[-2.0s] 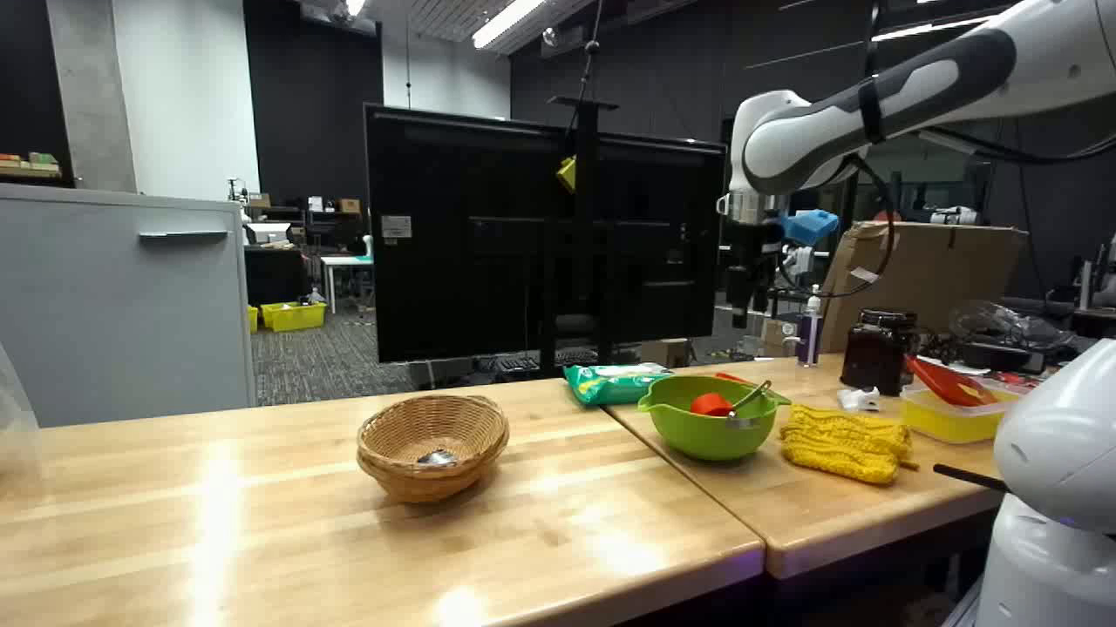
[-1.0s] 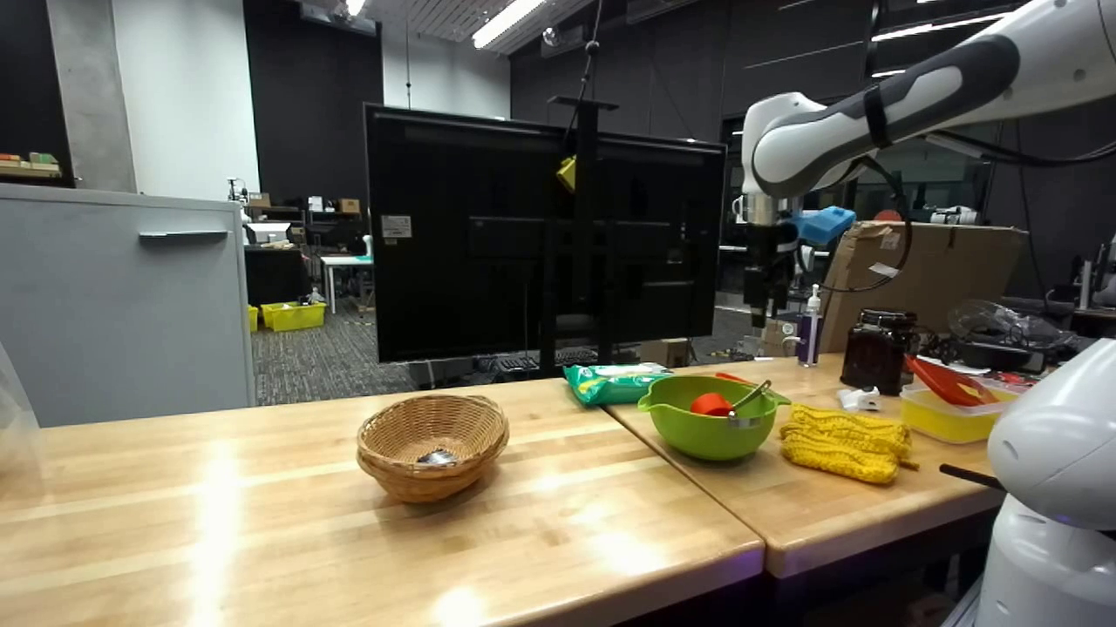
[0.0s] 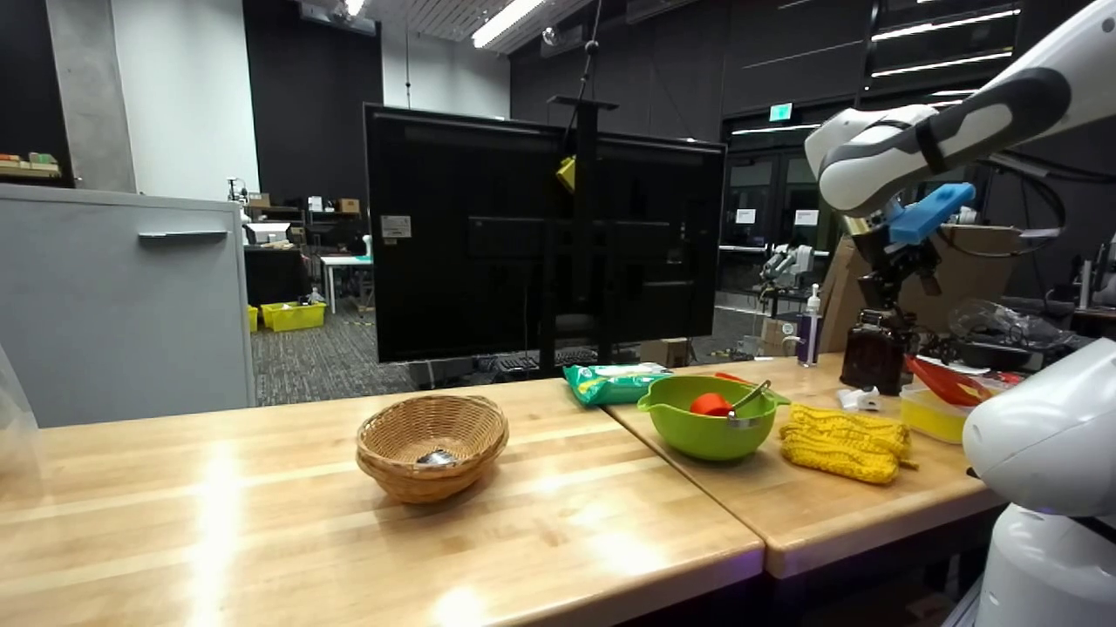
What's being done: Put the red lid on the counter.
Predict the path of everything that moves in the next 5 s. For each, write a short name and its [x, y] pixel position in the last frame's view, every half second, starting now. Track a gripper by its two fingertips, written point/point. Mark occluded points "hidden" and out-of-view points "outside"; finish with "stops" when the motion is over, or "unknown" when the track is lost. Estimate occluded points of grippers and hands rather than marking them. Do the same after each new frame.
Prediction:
red lid: [950, 381] [950, 381] [950, 381] [950, 381] [950, 381] [951, 382] [963, 383] [975, 385] stops
yellow plastic container: [961, 409] [961, 409] [961, 409] [961, 409] [961, 409] [962, 409] [974, 410] [985, 411] stops
gripper: [931, 295]/[900, 323] [956, 306]/[922, 339] [964, 322]/[930, 358] [951, 330]/[919, 365] [932, 342]/[901, 376] [941, 343]/[912, 376] [940, 352]/[922, 373] [932, 362]/[929, 365] [929, 358]/[927, 359] [947, 337]/[931, 357] [988, 332]/[953, 365]

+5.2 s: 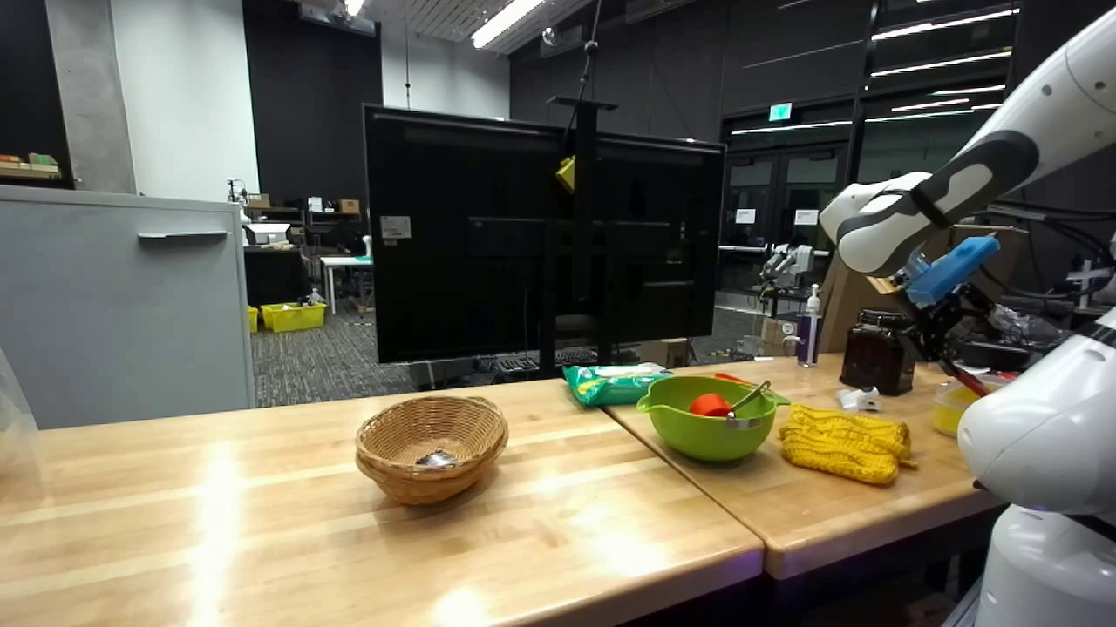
red lid: [976, 385] [976, 385] [976, 385] [978, 384] [980, 381] [971, 378] [964, 367] [961, 353] [942, 324] [897, 315] [860, 313]
yellow plastic container: [987, 411] [987, 411] [987, 411] [989, 411] [993, 410] [975, 403] [961, 400] stops
gripper: [993, 339]/[956, 372] [988, 345]/[950, 377] [972, 348]/[936, 379] [966, 354]/[930, 384] [974, 360]/[953, 377] [970, 361]/[961, 368] [963, 347]/[958, 351] [961, 323]/[957, 327] [943, 295]/[938, 299] [888, 285]/[885, 289] [866, 284]/[863, 289]

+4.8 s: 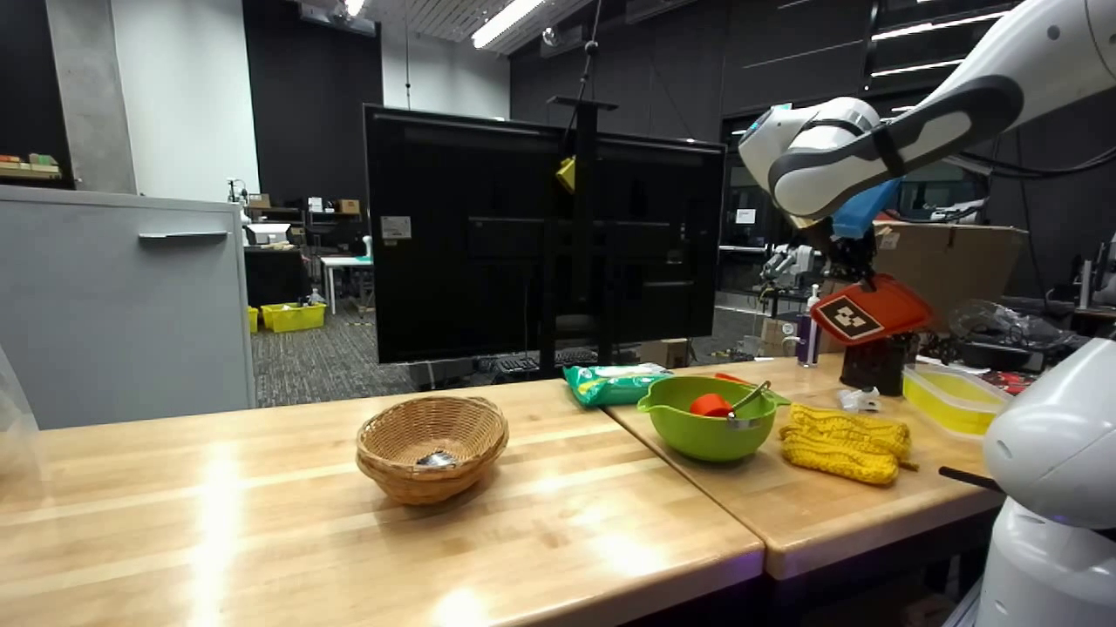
red lid: [870, 310] [844, 319] [822, 329] [808, 339] [804, 346] [796, 354] [786, 362] [776, 371] [777, 382] stops
gripper: [873, 284]/[870, 288] [850, 290]/[848, 294] [822, 304]/[821, 308] [810, 317]/[810, 321] [808, 326]/[808, 330] [801, 341]/[800, 344] [799, 349]/[798, 353] [803, 364]/[802, 367] [812, 368]/[810, 376] [821, 364]/[815, 387] [816, 357]/[807, 383]

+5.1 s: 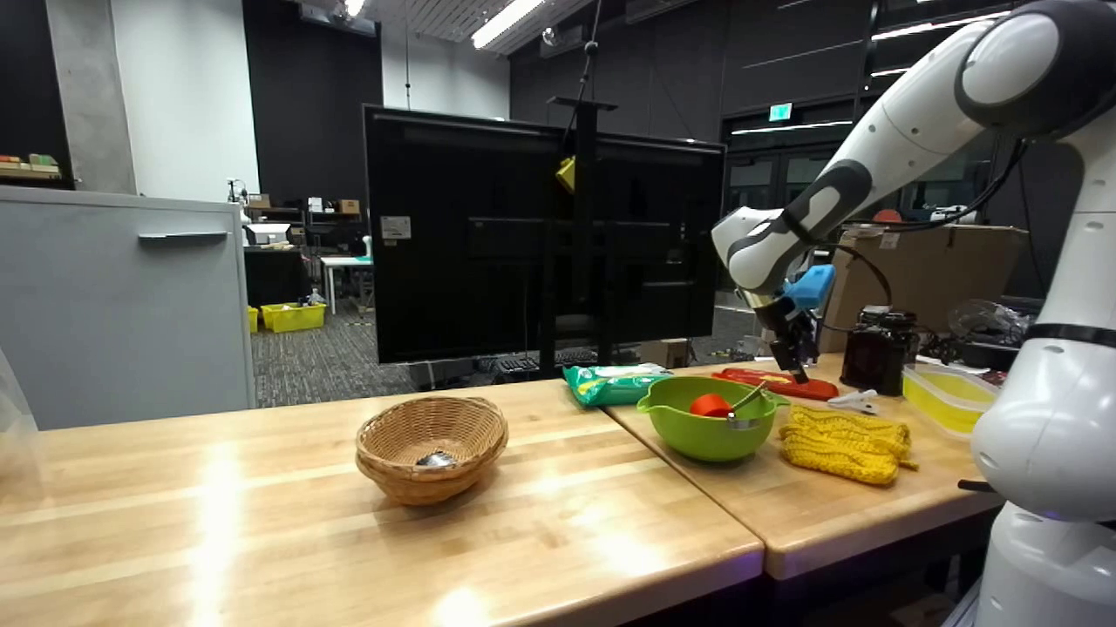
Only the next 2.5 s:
gripper: [814, 356]/[804, 380] [806, 335]/[792, 351] [817, 315]/[798, 328] [813, 305]/[788, 314] [788, 305]/[765, 312] [771, 300]/[752, 310]

